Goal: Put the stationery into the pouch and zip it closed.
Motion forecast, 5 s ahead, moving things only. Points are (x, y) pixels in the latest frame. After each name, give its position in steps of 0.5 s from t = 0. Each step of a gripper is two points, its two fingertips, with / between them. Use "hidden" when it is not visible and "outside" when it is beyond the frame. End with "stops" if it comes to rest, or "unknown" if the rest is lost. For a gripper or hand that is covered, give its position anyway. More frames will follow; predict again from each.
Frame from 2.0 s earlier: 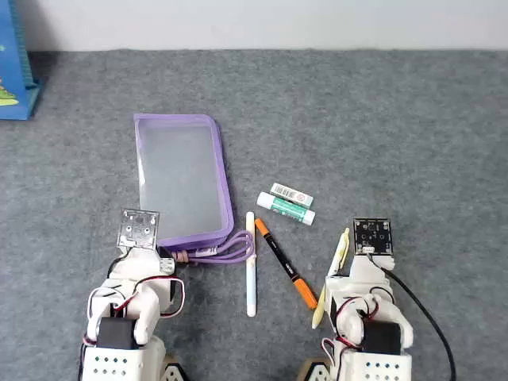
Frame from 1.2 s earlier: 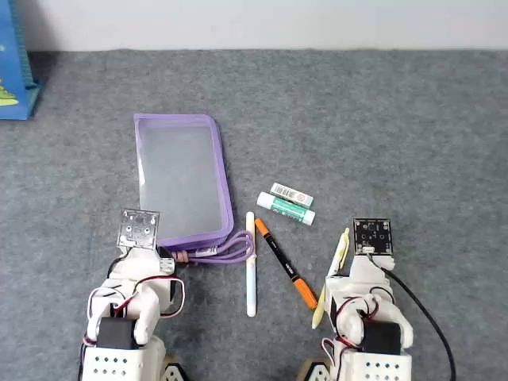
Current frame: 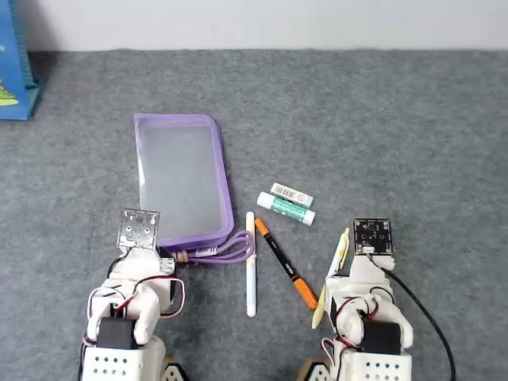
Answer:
purple mesh zipper pouch: (183, 182) (183, 182) (183, 182) (183, 182) (183, 182) (183, 182) (183, 182) (183, 182) (192, 184) (198, 185) (198, 185)
cream and pale blue pen: (251, 264) (251, 264) (251, 264) (251, 264) (251, 264) (251, 264) (251, 264) (262, 264) (265, 264) (257, 263) (257, 263)
left gripper: (152, 250)/(160, 248) (152, 250)/(160, 248) (146, 253)/(154, 251) (113, 265)/(121, 264) (80, 278)/(88, 276) (84, 278)/(92, 278) stops
right gripper: (349, 275)/(357, 275) (352, 274)/(360, 274) (350, 271)/(358, 270) (325, 259)/(335, 255) (301, 248)/(313, 240) (248, 251)/(268, 233) (235, 255)/(252, 237) (254, 250)/(264, 241) (285, 245)/(295, 237) (290, 246)/(311, 228) (239, 256)/(257, 235)

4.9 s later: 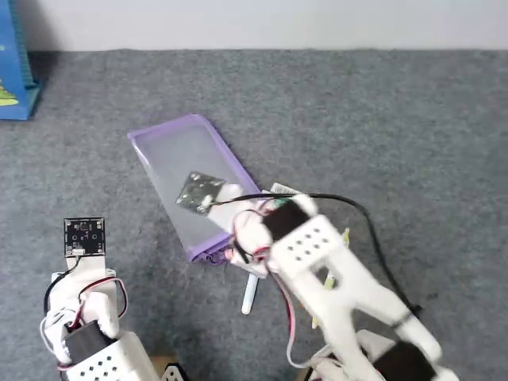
purple mesh zipper pouch: (198, 185) (198, 185) (198, 186) (198, 179) (198, 169) (198, 169) (204, 166) (216, 173) (201, 173) (206, 175) (207, 182)
left gripper: (84, 278)/(92, 278) (84, 276)/(94, 276) (84, 275)/(96, 275) (96, 260)/(123, 258) (126, 233)/(175, 233) (142, 224)/(199, 226) (140, 220)/(192, 223) (146, 212)/(163, 211) (134, 209)/(141, 207) (150, 213)/(159, 212) (159, 220)/(168, 219)
right gripper: (239, 256)/(258, 233) (237, 257)/(251, 240) (236, 257)/(245, 247) (231, 248)/(236, 242) (225, 234)/(230, 227) (225, 233)/(230, 227) (221, 238)/(227, 232) (224, 238)/(230, 231) (261, 217)/(268, 211) (272, 218)/(278, 211) (271, 226)/(278, 219)

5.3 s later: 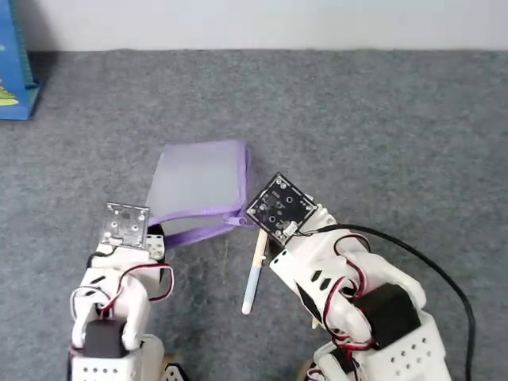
purple mesh zipper pouch: (198, 190) (183, 217) (172, 215) (168, 214) (168, 214) (168, 214) (168, 214) (168, 214) (168, 214) (169, 216) (171, 218)
green and white glue stick: hidden (287, 208) (287, 208) hidden (283, 204) (286, 207) (292, 214) (301, 229) hidden hidden (310, 229)
orange and black marker: hidden (291, 263) (291, 263) (296, 262) (308, 254) (323, 259) (333, 270) (326, 262) (327, 274) (325, 276) (322, 275)
yellow pen: (331, 278) (331, 278) (331, 278) (333, 278) (347, 276) (353, 275) (351, 275) (351, 275) (351, 275) hidden hidden
left gripper: (149, 225)/(158, 225) (136, 231)/(144, 230) (125, 230)/(134, 230) stops
right gripper: (268, 231)/(275, 225) (303, 221)/(358, 198) (282, 217)/(316, 200) (272, 222)/(298, 206) (278, 224)/(303, 208) (287, 221)/(311, 205) (294, 224)/(318, 207) (298, 237)/(317, 220) (294, 235)/(308, 223) (296, 232)/(309, 221) (298, 229)/(312, 218)

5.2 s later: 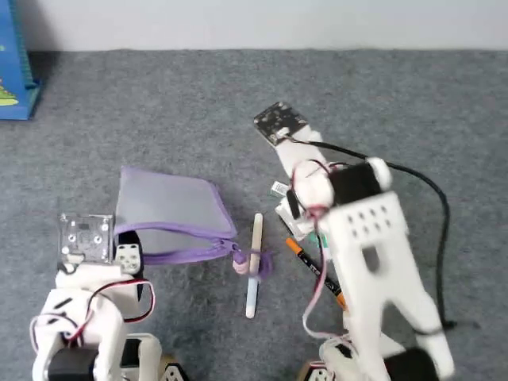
purple mesh zipper pouch: (171, 218) (173, 207) (177, 186) (181, 179) (184, 176) stops
green and white glue stick: (310, 229) (308, 187) (258, 157) (227, 150) (203, 149) (186, 170) (181, 185) stops
left gripper: (121, 232)/(131, 231) (120, 204)/(129, 203) (127, 181)/(137, 181) (132, 175)/(141, 175) (135, 172)/(145, 172) stops
right gripper: (299, 228)/(314, 217) (290, 179)/(316, 172) (239, 152)/(274, 144) (208, 146)/(242, 135) (185, 144)/(216, 130) (208, 142)/(241, 126) (246, 158)/(278, 142) (271, 187)/(301, 171) (282, 201)/(308, 186) (282, 202)/(298, 189) (288, 194)/(299, 184)

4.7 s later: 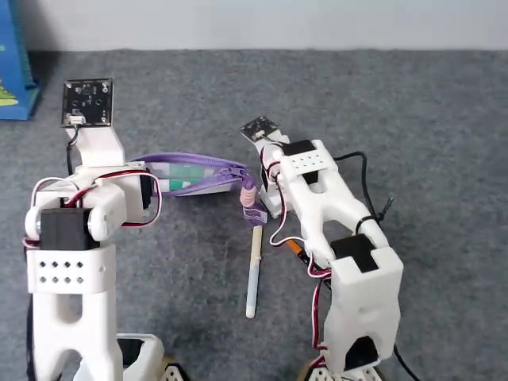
mint eraser with barcode sleeve: hidden hidden hidden (305, 157) (250, 145) (203, 143) (195, 146) (185, 164) (170, 184) stops
orange and black marker: (321, 275) (321, 275) (321, 275) (321, 275) hidden hidden (321, 275) hidden hidden (322, 276) (329, 282)
right gripper: (283, 202)/(293, 190) (291, 189)/(303, 179) (300, 177)/(314, 167) (292, 159)/(312, 151) (234, 146)/(262, 139) (186, 143)/(214, 133) (176, 144)/(205, 130) (205, 143)/(240, 127) (252, 157)/(292, 143) (290, 231)/(322, 217) (293, 258)/(310, 245)

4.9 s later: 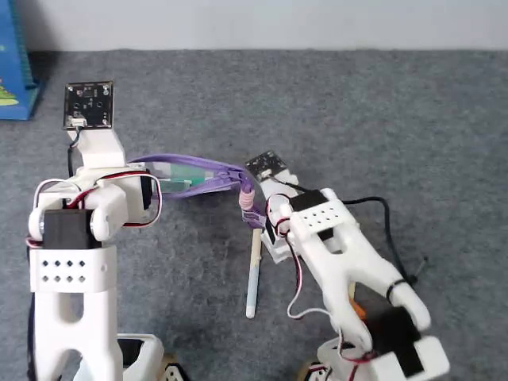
purple mesh zipper pouch: (187, 176) (187, 176) (187, 176) (187, 178) (182, 178) (182, 179) (182, 179) (182, 179) (183, 176) (176, 180) (139, 188)
green and white glue stick: (181, 186) (181, 186) (181, 186) (181, 187) (177, 187) (177, 187) (177, 187) (177, 187) (178, 186) (171, 188) (135, 194)
mint eraser with barcode sleeve: (170, 184) (170, 184) (170, 184) (170, 186) (167, 186) (167, 186) (167, 186) (167, 186) (167, 185) (163, 185) (128, 191)
orange and black marker: (329, 282) hidden hidden (359, 214) (280, 183) (214, 167) (188, 149) (191, 134) (186, 150) (171, 187) (135, 184)
left gripper: (137, 173)/(147, 173) (137, 173)/(147, 173) (137, 173)/(147, 173) (137, 175)/(147, 175) (133, 175)/(142, 175) (133, 175)/(142, 175) (133, 175)/(142, 175) (133, 175)/(142, 175) (134, 175)/(143, 175) (126, 178)/(136, 178) (88, 184)/(98, 182)
right gripper: (291, 258)/(312, 243) (312, 246)/(320, 240) (349, 217)/(360, 214) (348, 175)/(363, 175) (275, 144)/(293, 140) (209, 138)/(231, 129) (178, 110)/(196, 101) (183, 93)/(200, 87) (191, 113)/(216, 104) (238, 155)/(290, 133) (291, 159)/(317, 153)

